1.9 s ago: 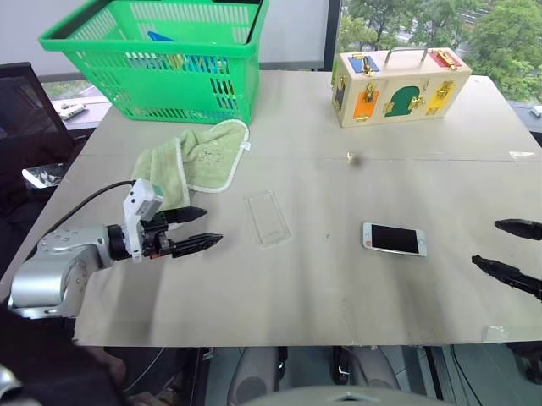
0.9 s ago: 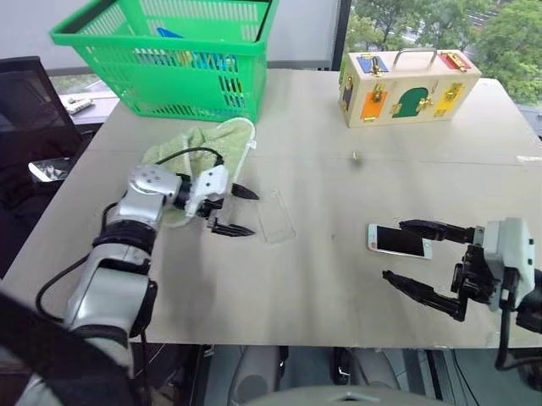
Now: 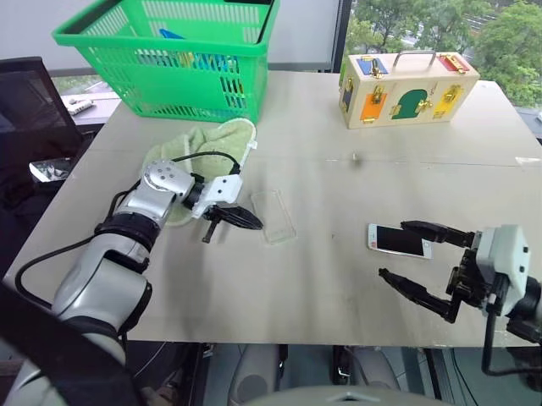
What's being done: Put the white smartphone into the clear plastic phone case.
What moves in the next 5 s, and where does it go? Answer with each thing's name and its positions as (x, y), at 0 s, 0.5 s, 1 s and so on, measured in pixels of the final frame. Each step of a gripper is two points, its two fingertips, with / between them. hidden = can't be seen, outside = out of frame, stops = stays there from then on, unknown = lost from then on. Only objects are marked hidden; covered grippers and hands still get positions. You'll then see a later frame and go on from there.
white smartphone: (397, 239) (397, 239) (397, 239) (397, 239) (397, 239) (395, 239) (394, 238) (372, 237) (346, 238) (320, 239) (329, 236)
clear plastic phone case: (270, 217) (270, 217) (288, 225) (305, 232) (318, 238) stops
left gripper: (263, 225)/(262, 228) (273, 220)/(263, 242) (296, 223)/(290, 246) (319, 226)/(316, 250) (337, 220)/(339, 255) (307, 219)/(313, 255) (276, 218)/(287, 255) (268, 220)/(279, 256) (260, 223)/(271, 258) (252, 225)/(263, 260) (251, 223)/(262, 258)
right gripper: (401, 224)/(379, 271) (406, 235)/(384, 282) (408, 231)/(390, 274) (410, 226)/(395, 266) (410, 220)/(400, 256) (403, 222)/(397, 254) (395, 225)/(394, 252) (375, 224)/(373, 253) (349, 224)/(348, 254) (324, 224)/(324, 256) (332, 222)/(330, 252)

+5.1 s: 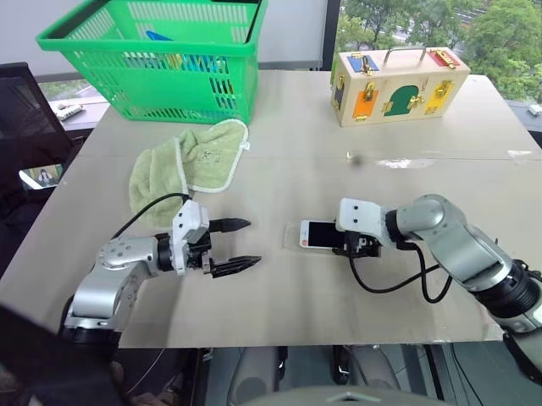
white smartphone: (331, 235) (332, 238) (330, 239) (329, 238) (329, 238) (329, 238) (329, 238) (328, 238) (323, 239) (322, 245) (322, 245)
right gripper: (334, 221)/(332, 250) (335, 224)/(334, 254) (333, 222)/(332, 253) (327, 215)/(325, 237) (314, 224)/(314, 228) (309, 231)/(309, 235) (310, 222)/(310, 226) (315, 188)/(315, 192) (332, 210)/(332, 213) (333, 224)/(333, 228) (335, 220)/(335, 223)

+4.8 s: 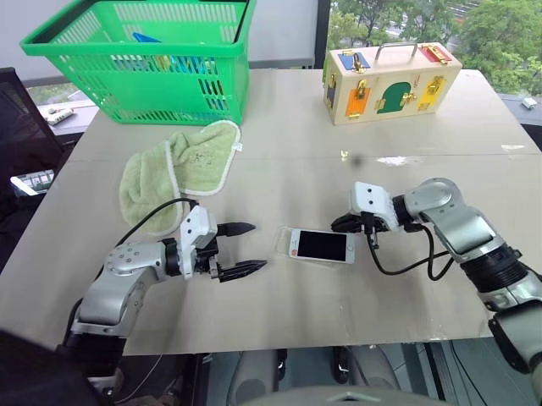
left gripper: (256, 227)/(268, 261) (255, 226)/(267, 261) (255, 224)/(268, 259) (255, 225)/(266, 260) (254, 226)/(266, 260) (254, 226)/(267, 260) (255, 226)/(267, 260) (256, 226)/(269, 260) (263, 232)/(269, 251) (268, 233)/(270, 238) (274, 236)/(275, 240)
right gripper: (331, 224)/(331, 228) (340, 215)/(340, 218) (331, 206)/(331, 210) (314, 219)/(314, 222) (322, 219)/(322, 222) (313, 228)/(313, 232) (299, 239)/(299, 243) (295, 242)/(295, 246) (311, 230)/(311, 233) (350, 235)/(350, 238) (362, 252)/(362, 256)

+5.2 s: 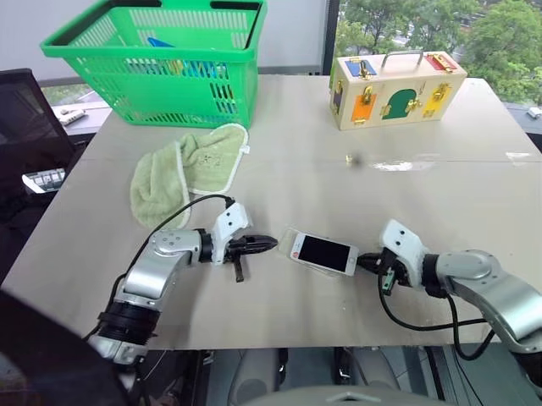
white smartphone: (324, 253) (318, 253) (311, 250) (315, 244) (311, 240) (339, 225) (344, 226) (342, 228) (329, 233) stops
clear plastic phone case: (310, 252) (311, 252) (308, 251) (313, 245) (310, 242) (339, 226) (344, 227) (342, 228) (329, 234) stops
left gripper: (277, 240)/(278, 244) (277, 240)/(278, 244) (275, 242)/(275, 245) (281, 247)/(281, 250) (278, 245)/(278, 249) (310, 231)/(311, 235) (309, 232)/(309, 236) (306, 236)/(306, 239) (308, 237)/(308, 240) (283, 230)/(283, 233) (299, 233)/(299, 236)
right gripper: (357, 258)/(357, 261) (349, 260)/(349, 263) (341, 256)/(341, 261) (346, 241)/(346, 244) (340, 235)/(340, 239) (366, 218)/(366, 221) (372, 215)/(372, 218) (378, 212)/(378, 216) (358, 227)/(358, 230) (368, 217)/(368, 220) (359, 219)/(359, 222)

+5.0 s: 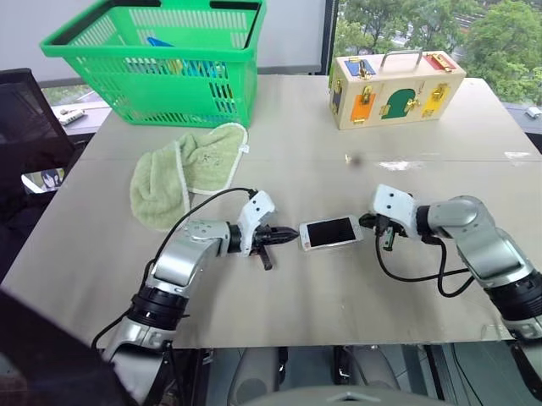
left gripper: (299, 233)/(299, 236) (298, 231)/(298, 234) (300, 222)/(300, 226) (298, 225)/(298, 229) (296, 228)/(296, 231) (294, 230)/(294, 233) (316, 228)/(316, 231) (323, 229)/(323, 232) (323, 234)/(323, 238) (323, 240)/(323, 243) (318, 234)/(320, 238)
right gripper: (359, 219)/(359, 222) (354, 223)/(354, 227) (349, 225)/(349, 228) (351, 226)/(351, 230) (354, 227)/(354, 231) (356, 228)/(356, 232) (360, 213)/(360, 216) (355, 207)/(355, 211) (351, 217)/(351, 222) (346, 228)/(346, 232) (345, 235)/(344, 240)

